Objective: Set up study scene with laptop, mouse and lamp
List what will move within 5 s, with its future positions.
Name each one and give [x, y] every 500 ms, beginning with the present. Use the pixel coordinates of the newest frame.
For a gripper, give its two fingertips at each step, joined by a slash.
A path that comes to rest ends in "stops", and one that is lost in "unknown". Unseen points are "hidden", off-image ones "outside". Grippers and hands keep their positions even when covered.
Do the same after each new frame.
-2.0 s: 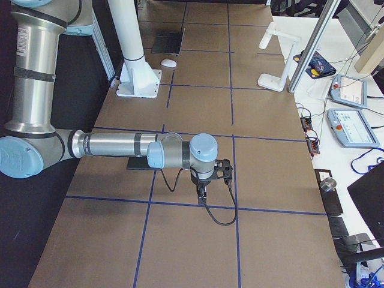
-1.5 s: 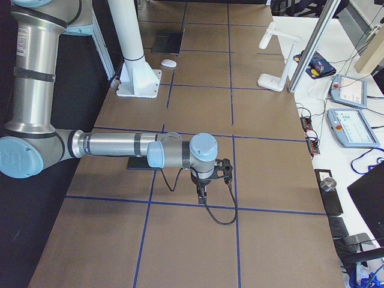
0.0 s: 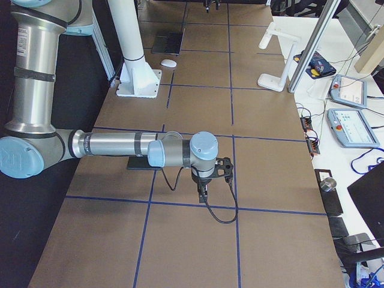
grey laptop: [172, 40] [172, 40] [172, 40] [173, 41] [176, 42] [186, 45] [202, 49] [212, 53] [223, 58] [233, 62] [235, 63]
robot's left gripper: [217, 9]/[209, 13] [204, 14]/[193, 14] [195, 17]/[184, 16] [190, 22]/[183, 20] [190, 23]/[189, 23] [197, 24]/[196, 24] [215, 28]/[214, 28] [236, 37]/[235, 37] [249, 43]/[248, 43] [252, 44]/[251, 44] [255, 44]/[250, 44]

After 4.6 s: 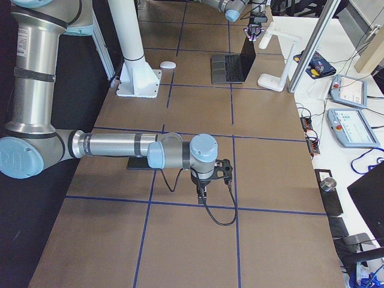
robot's left gripper: [252, 44]/[251, 44] [256, 43]/[251, 43] [260, 32]/[249, 32] [251, 21]/[241, 21] [241, 5]/[235, 9] [224, 1]/[222, 5] outside/[219, 4] stops
robot's right gripper: [200, 179]/[201, 200] [200, 179]/[201, 200] [200, 178]/[202, 199] [202, 177]/[204, 197] [204, 166]/[205, 186] [193, 143]/[191, 161] [176, 141]/[172, 158] [164, 155]/[160, 171] [157, 164]/[155, 180] [155, 164]/[153, 178] [155, 167]/[154, 173]

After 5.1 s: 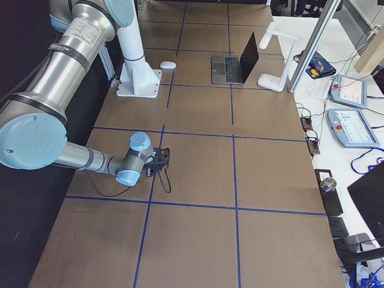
black mouse pad: [145, 160] [155, 149] [165, 138] [185, 122] [211, 104] [219, 96] [225, 90] [232, 83] [232, 88] [230, 93] [230, 95]
robot's right gripper: [155, 167]/[155, 172] [157, 161]/[157, 161] [172, 141]/[172, 142] [199, 120]/[199, 120] [220, 100]/[220, 100] [237, 92]/[237, 92] [242, 76]/[242, 76] [242, 75]/[242, 75] [240, 86]/[240, 86] [238, 96]/[238, 96] [240, 96]/[239, 103]

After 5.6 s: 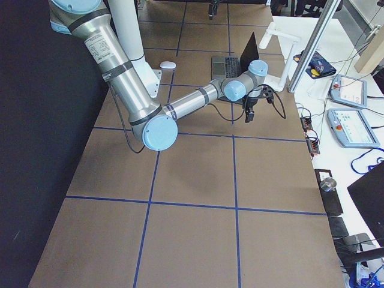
white computer mouse: [168, 65] [168, 65] [168, 65] [168, 65] [168, 65] [170, 64] [173, 64] [190, 73] [208, 82] [223, 91] [226, 94]
robot's left gripper: [215, 15]/[211, 19] [198, 32]/[195, 39] [178, 49]/[176, 55] [167, 59]/[164, 66] [167, 62]/[164, 68] [168, 63]/[166, 68] [172, 62]/[171, 67] [186, 65]/[185, 69] [204, 78]/[204, 82] [224, 90]/[224, 95] [228, 90]/[229, 96]
robot's right gripper: [244, 110]/[246, 122] [225, 136]/[232, 150] [195, 167]/[201, 185] [190, 172]/[196, 191] stops

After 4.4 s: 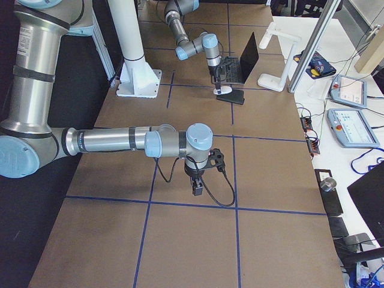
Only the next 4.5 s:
white computer mouse: [223, 90] [226, 93] [229, 96] stops
robot's left gripper: [220, 88]/[221, 93] [228, 91]/[228, 96] [229, 86]/[229, 94] [221, 74]/[221, 81] [215, 45]/[211, 52] [219, 14]/[214, 20] outside/[212, 2] outside/[207, 2] stops
robot's right gripper: [190, 173]/[195, 192] [190, 172]/[195, 191] [191, 171]/[196, 190] [192, 171]/[197, 190] [194, 171]/[199, 191] [194, 172]/[198, 192] [197, 171]/[200, 190] stops

